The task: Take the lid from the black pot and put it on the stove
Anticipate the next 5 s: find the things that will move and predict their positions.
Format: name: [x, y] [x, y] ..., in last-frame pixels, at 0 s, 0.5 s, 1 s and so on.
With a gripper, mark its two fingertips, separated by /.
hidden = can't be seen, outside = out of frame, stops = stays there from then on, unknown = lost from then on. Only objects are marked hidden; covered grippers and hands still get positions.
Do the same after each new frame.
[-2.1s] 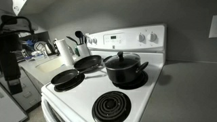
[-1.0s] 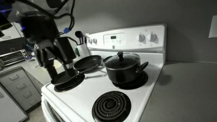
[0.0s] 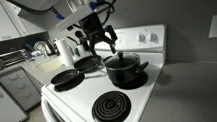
glass pot lid with black knob: [122, 61] [122, 61] [122, 61] [122, 61] [122, 61] [122, 61] [122, 61] [122, 61] [122, 61] [124, 59] [124, 56]
black two-finger gripper: [96, 58]/[114, 53] [100, 57]/[119, 53] [105, 56]/[123, 53] [112, 54]/[127, 53] [111, 56]/[126, 54] [112, 56]/[125, 55] [116, 57]/[124, 56] [118, 57]/[124, 56] [118, 57]/[124, 56] [121, 56]/[126, 55] [120, 52]/[125, 50]

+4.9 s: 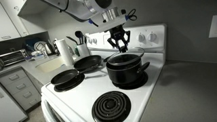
glass pot lid with black knob: [125, 56] [117, 52] [105, 53] [88, 64] [87, 72] [87, 80] [84, 78] [82, 75] [78, 74] [69, 77] [67, 87]
black two-finger gripper: [121, 53]/[126, 51] [112, 48]/[118, 46] [101, 49]/[106, 47] [85, 60]/[88, 58] [84, 68]/[87, 66] [84, 76]/[87, 74] [82, 73]/[85, 71] [79, 70]/[83, 69] [76, 69]/[80, 67] [68, 72]/[72, 71] [67, 81]/[71, 80]

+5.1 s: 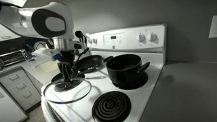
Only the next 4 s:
glass pot lid with black knob: [67, 90] [81, 92] [86, 86] [88, 87] stops
black two-finger gripper: [67, 83]/[72, 82] [79, 86]/[84, 85] [85, 82]/[88, 80] [86, 83]/[90, 82] [87, 85]/[90, 84] [86, 85]/[90, 83] [84, 80]/[89, 77] [81, 74]/[89, 71] [79, 70]/[88, 66]

